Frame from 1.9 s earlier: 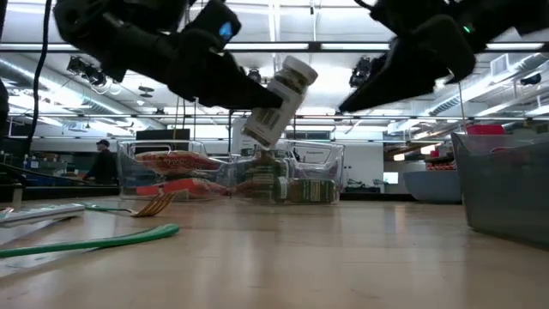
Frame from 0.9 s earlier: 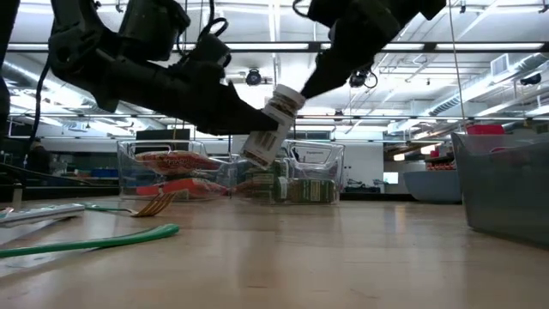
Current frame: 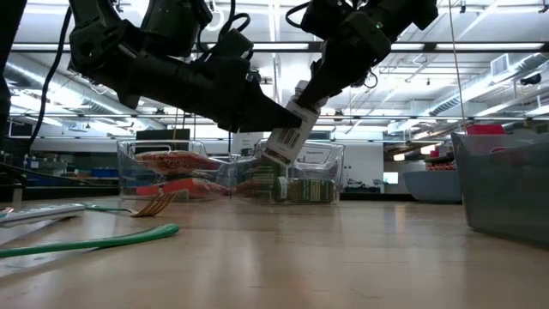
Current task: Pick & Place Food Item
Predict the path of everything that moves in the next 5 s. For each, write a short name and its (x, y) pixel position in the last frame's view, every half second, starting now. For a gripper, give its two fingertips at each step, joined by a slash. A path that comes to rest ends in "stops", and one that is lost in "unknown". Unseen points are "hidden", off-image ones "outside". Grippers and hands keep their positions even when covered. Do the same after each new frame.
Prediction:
white-labelled spice jar: (295, 124) (298, 124) (312, 106) (347, 63) (355, 36) (327, 14) (310, 44) (306, 114) (301, 142) (301, 170) (300, 173)
robot's left gripper: (295, 126)/(300, 123) (295, 109)/(300, 102) (272, 7)/outside outside outside outside outside outside stops
robot's right gripper: (301, 104)/(297, 109) (305, 103)/(299, 109) (297, 83)/(286, 92) (363, 35)/(345, 52) (373, 31)/(356, 47) outside (312, 30)/(317, 33) (305, 99)/(308, 101) (298, 124)/(300, 127) (297, 156)/(297, 157) (296, 159)/(297, 159)

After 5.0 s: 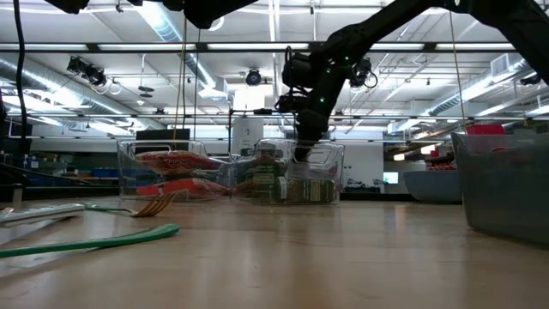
white-labelled spice jar: (300, 173) (299, 173) (294, 171) (289, 170) (287, 170) (287, 171) (287, 171) (288, 171) (288, 171) stops
robot's right gripper: (296, 159)/(297, 159) (296, 160)/(297, 160) (293, 160)/(293, 158) (287, 139)/(286, 137) (288, 136)/(288, 134) (301, 134)/(291, 134) (290, 140)/(284, 137) (285, 141)/(285, 140) (291, 160)/(290, 160) (295, 173)/(287, 171) (303, 176)/(294, 172)

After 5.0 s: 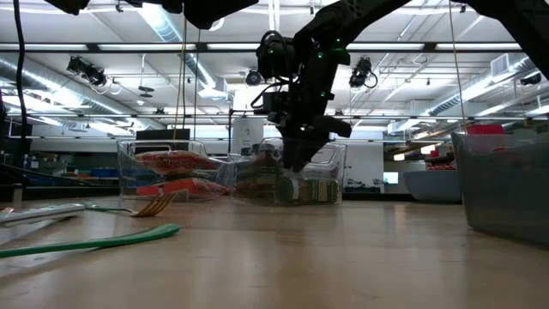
robot's left gripper: outside outside outside outside (212, 70)/(189, 28) (197, 151)/(172, 123) (165, 186)/(143, 196) (149, 204)/(142, 216) (184, 178)/(184, 178) (177, 179)/(174, 180) (144, 189)/(138, 191)
robot's right gripper: (303, 176)/(294, 172) (281, 142)/(275, 140) (228, 59)/(224, 65) (286, 48)/(284, 54) (370, 45)/(366, 51) (396, 51)/(394, 55) (405, 51)/(403, 54) (405, 52)/(403, 55) (405, 54)/(403, 57) (404, 58)/(402, 61) (404, 60)/(402, 63)

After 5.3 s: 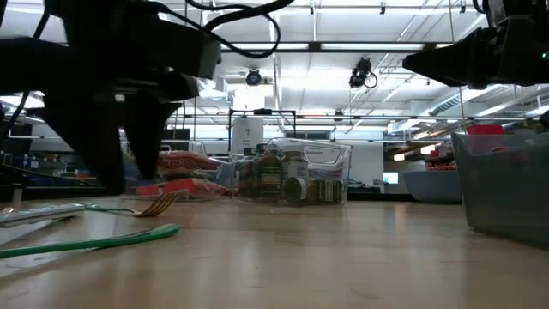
gold fork with green handle: (125, 207) (130, 207) (132, 207) (133, 207) (135, 207) (136, 204) (150, 203) (167, 209) (168, 209) (170, 209) (162, 190)
robot's left gripper: (146, 180)/(114, 194) (187, 190)/(165, 209) (179, 197)/(174, 202) (180, 190)/(180, 190) (183, 179)/(175, 187) (208, 202)/(182, 218) (216, 205)/(194, 218) (216, 187)/(201, 201) (233, 188)/(243, 196) (236, 213)/(246, 220) (237, 214)/(237, 215)
robot's right gripper: (404, 60)/(402, 63) (404, 64)/(402, 66) (404, 64)/(402, 66) (404, 65)/(402, 67) (404, 66)/(402, 68) (404, 69)/(402, 71) (404, 72)/(402, 74) (404, 75)/(401, 77) stops

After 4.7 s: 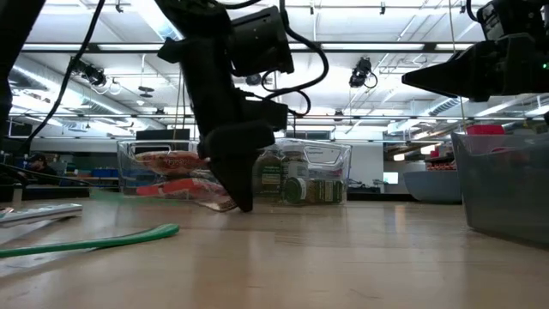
gold fork with green handle: (168, 199) (158, 185) (240, 90) (358, 42) (466, 9) (534, 36) hidden hidden hidden hidden hidden
robot's left gripper: (237, 215)/(240, 218) (239, 194)/(239, 194) (298, 75)/(298, 75) outside outside outside outside outside outside outside (210, 105)/(193, 94)
robot's right gripper: (404, 78)/(401, 79) (404, 78)/(401, 79) (414, 34)/(407, 40) (421, 10)/(417, 17) (420, 20)/(418, 25) (419, 20)/(418, 26) (419, 21)/(418, 26) (418, 27)/(416, 32) (418, 36)/(415, 41) (418, 42)/(414, 48) (417, 46)/(413, 52)

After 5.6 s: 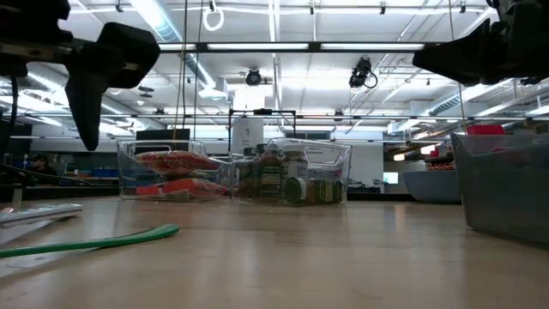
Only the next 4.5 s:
silver spoon: (36, 215) (36, 215) (75, 225) (102, 224) (112, 223) (111, 223) (130, 198) (240, 96) (311, 77) (324, 103)
gold utensil with long green handle: (89, 243) (89, 243) (124, 255) stops
robot's left gripper: (92, 147)/outside (62, 219)/outside (60, 214)/(58, 215) (109, 163)/(107, 164) (140, 181)/(79, 184) (115, 233)/(44, 244) (108, 239)/(101, 240) (275, 66)/(273, 66) (326, 53)/(327, 52) (335, 100)/(338, 100)
robot's right gripper: (413, 56)/(412, 60) (413, 57)/(412, 61) (413, 57)/(412, 61) (413, 57)/(412, 61) (413, 57)/(412, 62) (413, 60)/(412, 64) (413, 60)/(412, 64) (416, 53)/(412, 59) (411, 39)/(403, 57) (362, 34)/(366, 55)

